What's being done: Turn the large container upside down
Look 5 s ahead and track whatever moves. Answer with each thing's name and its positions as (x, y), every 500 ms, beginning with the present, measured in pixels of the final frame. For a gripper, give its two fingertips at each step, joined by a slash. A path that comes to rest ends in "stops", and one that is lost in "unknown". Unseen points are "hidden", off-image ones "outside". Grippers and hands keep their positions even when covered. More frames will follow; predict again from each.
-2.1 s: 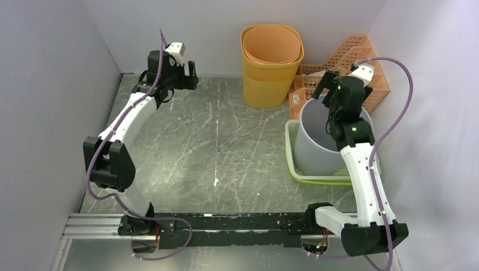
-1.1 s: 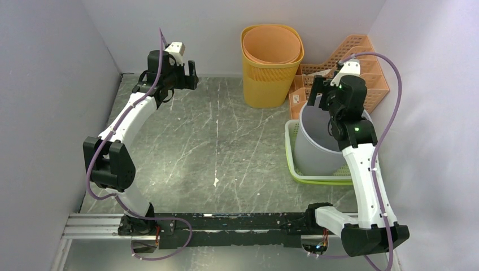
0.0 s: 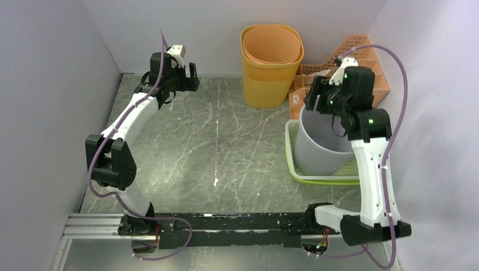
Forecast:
large grey bin: (330, 136) (330, 136) (330, 135) (333, 136) (336, 126) (305, 104) (255, 95) (199, 113) (161, 130) (176, 134) (192, 123)
robot's left gripper: (181, 81)/(200, 82) (182, 82)/(201, 84) (182, 86)/(201, 87) (181, 89)/(199, 91) (176, 80)/(195, 82) (165, 60)/(186, 60) (147, 45)/(170, 43) (145, 46)/(169, 44) (140, 44)/(165, 42) stops
robot's right gripper: (305, 99)/(323, 101) (302, 97)/(315, 98) (299, 126)/(312, 127) (301, 132)/(308, 132) (313, 119)/(315, 119) (313, 73)/(316, 73) (244, 84)/(246, 84) (194, 100)/(195, 99) (172, 114)/(173, 114) (203, 119)/(202, 119) (228, 114)/(227, 115)

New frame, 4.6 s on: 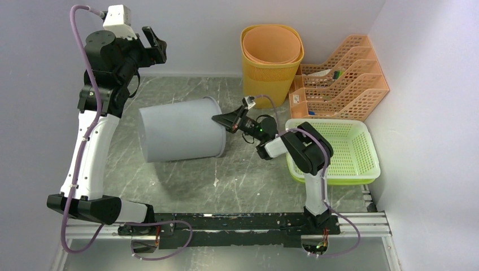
large grey bin: (183, 130) (195, 120) (208, 113) (217, 107) (201, 99) (179, 85) (170, 80) (166, 79) (151, 73) (132, 68) (125, 68)
robot's left gripper: (139, 44)/(164, 42) (142, 48)/(166, 46) (145, 52)/(169, 50) (147, 54)/(170, 53) (148, 50)/(171, 48) (156, 58)/(178, 58) (178, 74)/(198, 76) (197, 98)/(214, 102) (175, 95)/(192, 93) (152, 91)/(169, 86) (162, 86)/(179, 84)
robot's right gripper: (212, 118)/(212, 119) (233, 114)/(233, 115) (240, 115)/(241, 116) (247, 126)/(250, 127) (224, 122)/(228, 122) (186, 119)/(189, 119) (229, 104)/(233, 104) (264, 108)/(269, 108) (270, 108)/(275, 109) (271, 112)/(277, 112) (275, 114)/(281, 114)

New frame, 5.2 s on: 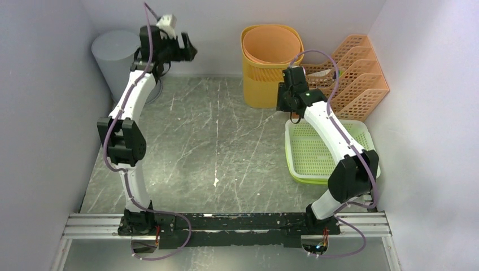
orange capybara bin: (270, 61) (270, 61) (270, 61) (270, 61) (270, 61) (270, 61) (269, 62) (267, 61) (271, 40) (273, 62) (273, 108)
robot's left gripper: (180, 50)/(197, 51) (219, 53)/(234, 54) (204, 67)/(222, 70) (202, 83)/(219, 87) (200, 84)/(217, 89) (200, 90)/(217, 96) (197, 94)/(214, 100) (194, 95)/(212, 101) (190, 96)/(208, 101) (180, 90)/(199, 94) (172, 80)/(192, 84)
robot's right gripper: (281, 106)/(290, 107) (290, 79)/(305, 80) (296, 41)/(310, 45) (292, 45)/(303, 49) (291, 49)/(301, 53) (290, 51)/(300, 55) (297, 53)/(299, 54) (295, 50)/(297, 50) (302, 21)/(303, 21) (313, 5)/(314, 6) outside

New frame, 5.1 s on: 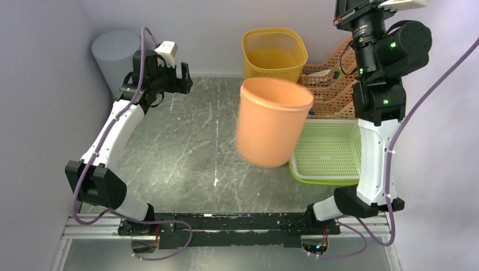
orange capybara bin: (273, 121) (200, 143) (160, 134) (120, 124) (117, 123) (117, 124) (118, 125) (124, 124) (152, 122) (202, 122) (252, 125)
robot's left gripper: (171, 79)/(192, 82) (172, 79)/(192, 83) (174, 86)/(194, 89) (176, 86)/(195, 90) (165, 71)/(186, 73) (122, 69)/(146, 65) (96, 87)/(118, 79) (98, 94)/(119, 85) (165, 92)/(186, 90) (176, 72)/(199, 71) (175, 97)/(196, 96)
robot's right gripper: outside (308, 42)/(309, 42) (291, 70)/(293, 70) (283, 79)/(288, 80) (270, 88)/(288, 90) (262, 103)/(281, 104) (259, 110)/(277, 111) (260, 112)/(278, 112) (262, 111)/(281, 110) (264, 104)/(284, 104) (261, 109)/(279, 109)

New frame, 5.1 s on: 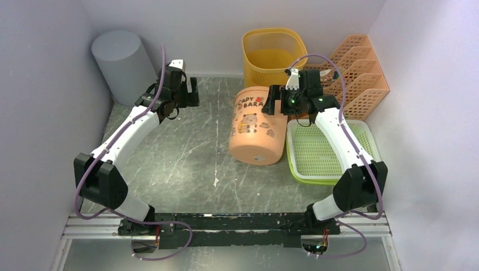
orange capybara bin: (259, 125) (259, 126) (259, 128) (251, 128) (233, 130) (231, 130) (220, 127) (214, 125) (213, 124) (213, 124) (213, 129)
robot's left gripper: (175, 99)/(196, 98) (177, 103)/(197, 102) (176, 112)/(197, 111) (176, 115)/(197, 113) (180, 125)/(200, 123) (182, 126)/(201, 125) (181, 102)/(200, 101) (166, 104)/(186, 104) (163, 106)/(183, 105) (162, 114)/(182, 114) (163, 114)/(183, 114)
robot's right gripper: (262, 110)/(282, 110) (261, 125)/(281, 123) (277, 122)/(301, 122) (283, 135)/(308, 136) (267, 143)/(291, 142) (265, 143)/(288, 141) (234, 152)/(253, 142) (251, 114)/(270, 103) (241, 119)/(251, 106) (237, 114)/(243, 103) (240, 129)/(244, 117)

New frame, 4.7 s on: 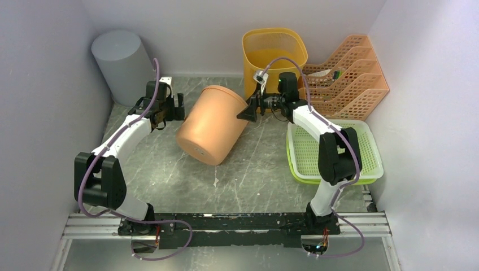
orange capybara bin: (213, 125) (212, 132) (211, 139) (210, 145) (209, 147) (204, 141) (178, 124) (171, 121) (180, 123) (191, 122) (201, 121)
robot's left gripper: (162, 114)/(182, 114) (166, 111)/(185, 111) (168, 105)/(187, 105) (167, 105)/(186, 105) (167, 106)/(187, 106) (162, 104)/(183, 104) (129, 89)/(152, 84) (119, 73)/(144, 67) (118, 69)/(143, 63) (124, 75)/(147, 70) (126, 78)/(149, 73)
robot's right gripper: (237, 116)/(242, 105) (239, 145)/(242, 131) (239, 155)/(245, 145) (226, 159)/(233, 149) (222, 158)/(228, 153) (222, 148)/(223, 147) (198, 129)/(198, 129) (186, 124)/(186, 124) (214, 125)/(214, 126) (231, 135)/(231, 139) (233, 135)/(234, 138)

